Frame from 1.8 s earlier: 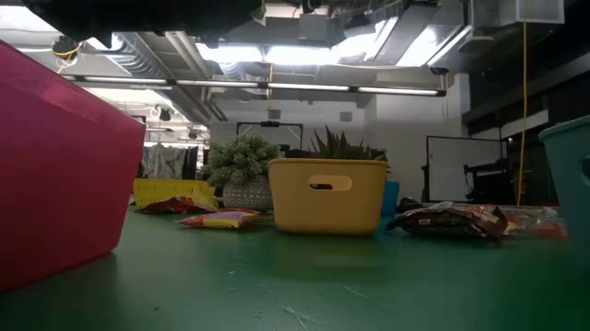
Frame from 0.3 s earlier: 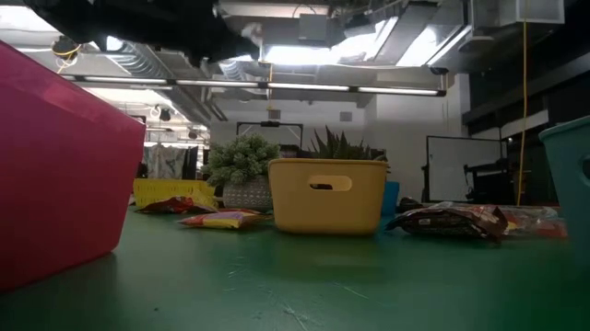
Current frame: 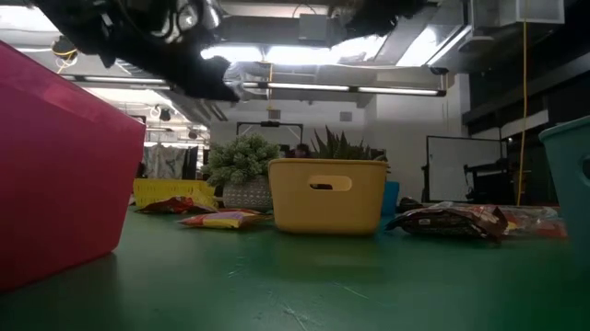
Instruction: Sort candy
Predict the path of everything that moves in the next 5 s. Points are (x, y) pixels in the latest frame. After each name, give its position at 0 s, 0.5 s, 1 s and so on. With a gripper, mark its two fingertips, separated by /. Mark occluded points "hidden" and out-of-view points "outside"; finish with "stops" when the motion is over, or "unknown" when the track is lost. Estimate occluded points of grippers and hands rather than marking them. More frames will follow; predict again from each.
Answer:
red candy in clear wrapper: (513, 221) (513, 221) (513, 221) (513, 221) (513, 221) (513, 221) (510, 220) (491, 204) (437, 158) (360, 94) (336, 75)
robot's left gripper: (233, 99)/(237, 99) (189, 142)/(193, 143) (176, 149)/(187, 151) (184, 155)/(194, 154) (188, 155)/(197, 154) (188, 155)/(197, 154) (197, 155)/(205, 152) (216, 142)/(223, 138) (244, 110)/(246, 101) (250, 92)/(254, 72) (252, 73)/(258, 50)
robot's right gripper: (348, 29)/(343, 40) (387, 63)/(378, 74) (447, 90)/(438, 102) (526, 172)/(514, 176) (510, 208)/(501, 209) (511, 233)/(501, 231) (506, 234)/(502, 233) (486, 218)/(485, 218) (440, 164)/(438, 165) (356, 102)/(355, 103) (329, 81)/(328, 81)

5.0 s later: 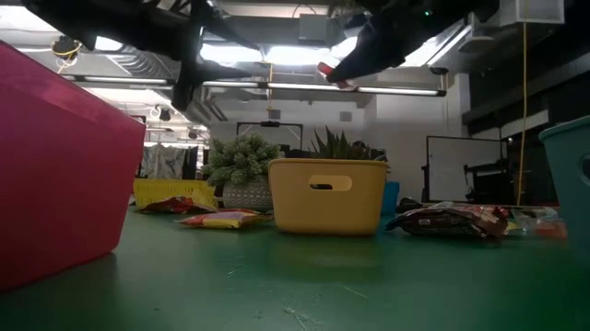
red candy in clear wrapper: (336, 75) (310, 89) (305, 99) (306, 108) (307, 113) (308, 113) (306, 107) (278, 108) (222, 132) (189, 147) hidden
robot's left gripper: (252, 73)/(258, 50) (274, 81)/(279, 56) (292, 117)/(300, 93) (299, 116)/(307, 92) (300, 110)/(304, 101) (302, 106)/(304, 101) (301, 108)/(303, 103) (279, 73)/(280, 70) (214, 113)/(217, 112) (185, 139)/(188, 139) (182, 139)/(192, 140)
robot's right gripper: (329, 81)/(328, 81) (302, 92)/(302, 93) (300, 120)/(301, 120) (302, 122)/(303, 123) (301, 121)/(302, 121) (301, 108)/(303, 112) (339, 74)/(336, 79) (401, 76)/(394, 85) (405, 80)/(398, 88) (400, 87)/(398, 92) (413, 125)/(419, 124)

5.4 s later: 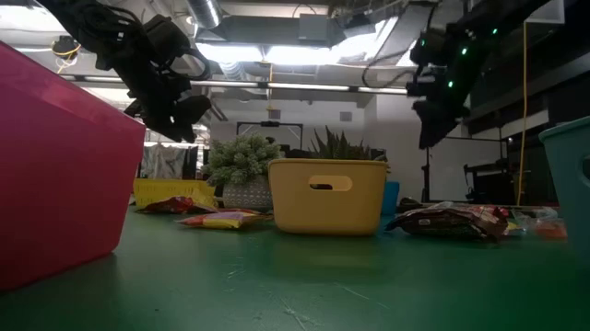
green candy in clear wrapper: hidden hidden hidden hidden (428, 195) (387, 152) (347, 112) (320, 73) (309, 53) stops
robot's left gripper: (182, 139)/(192, 140) (182, 139)/(192, 140) (184, 140)/(194, 140) (186, 141)/(196, 141) (191, 142)/(201, 142) (227, 124)/(232, 120) (260, 69)/(258, 63) (290, 36)/(287, 40) (301, 32)/(299, 38) (300, 40)/(300, 44) (300, 44)/(300, 46)
robot's right gripper: (421, 149)/(429, 147) (434, 194)/(443, 191) (434, 217)/(442, 213) (436, 216)/(439, 215) (440, 198)/(441, 197) (405, 155)/(407, 156) (357, 119)/(357, 121) (329, 78)/(327, 82) (306, 47)/(305, 52) stops

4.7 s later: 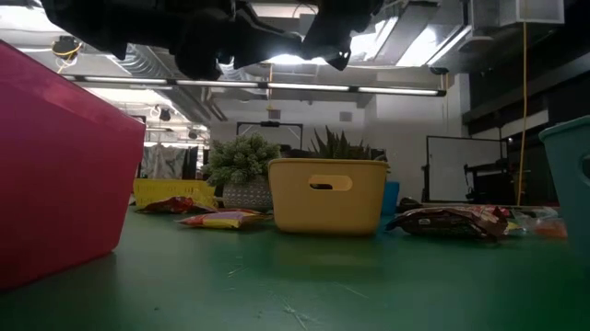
green candy in clear wrapper: (307, 51) (306, 52) (306, 56) (284, 88) hidden hidden hidden hidden hidden hidden hidden
robot's left gripper: (300, 43)/(300, 46) (300, 44)/(300, 46) (300, 48)/(299, 50) (279, 82)/(281, 84) (220, 116)/(223, 118) (200, 136)/(204, 139) (196, 128)/(206, 132) (220, 91)/(229, 90) (235, 97)/(239, 93) (235, 98)/(241, 92) (187, 142)/(195, 143)
robot's right gripper: (305, 48)/(304, 53) (305, 46)/(304, 56) (315, 47)/(314, 66) (371, 19)/(364, 37) (413, 67)/(404, 79) (407, 75)/(398, 86) (419, 73)/(409, 85) (425, 57)/(415, 70) (453, 75)/(442, 87) (473, 111)/(459, 120) (479, 140)/(464, 145)

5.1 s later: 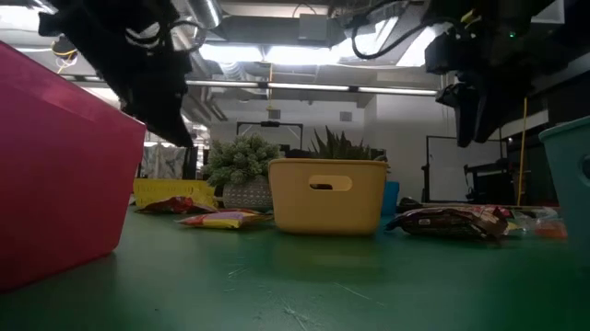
red candy bag with white lettering: (169, 206) (169, 206) (169, 206) (170, 206) (173, 206) (180, 204) (197, 181) (231, 138) (280, 107) (328, 77) hidden
robot's left gripper: (182, 145)/(190, 147) (167, 176)/(174, 180) (173, 178)/(177, 184) (171, 201)/(175, 212) (171, 207)/(175, 212) (179, 210)/(179, 210) (195, 184)/(195, 184) (229, 76)/(229, 76) (261, 34)/(261, 34) (333, 52)/(333, 52) (330, 82)/(335, 69)
robot's right gripper: (478, 142)/(463, 147) (478, 142)/(463, 147) (473, 141)/(458, 145) (472, 140)/(458, 145) (472, 140)/(458, 145) (471, 140)/(456, 144) (469, 139)/(455, 144) (469, 139)/(455, 144) (471, 140)/(457, 145) (483, 153)/(469, 149) (462, 160)/(459, 156)

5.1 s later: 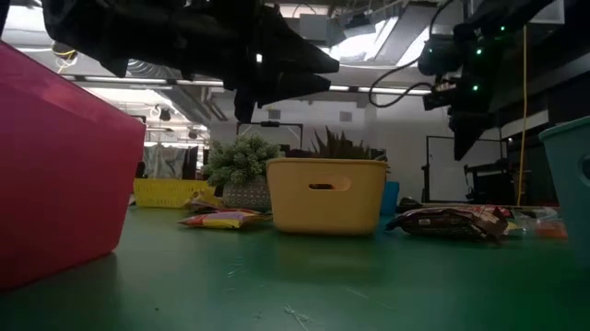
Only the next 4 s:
red candy bag: (479, 212) (479, 212) (482, 213) (484, 214) (488, 211) (453, 175) (409, 132) (365, 88) (340, 110)
robot's left gripper: (329, 83)/(336, 68) (329, 84)/(336, 69) (328, 86)/(335, 71) (328, 86)/(335, 71) (328, 86)/(335, 71) (319, 86)/(327, 76) (293, 88)/(304, 85) (257, 53)/(265, 51) (198, 110)/(203, 110)
robot's right gripper: (457, 160)/(457, 156) (464, 175)/(471, 173) (473, 205)/(480, 204) (477, 212)/(482, 211) (480, 211)/(481, 211) (452, 167)/(452, 167) (387, 91)/(387, 91) (363, 74)/(363, 74) (340, 103)/(340, 103)

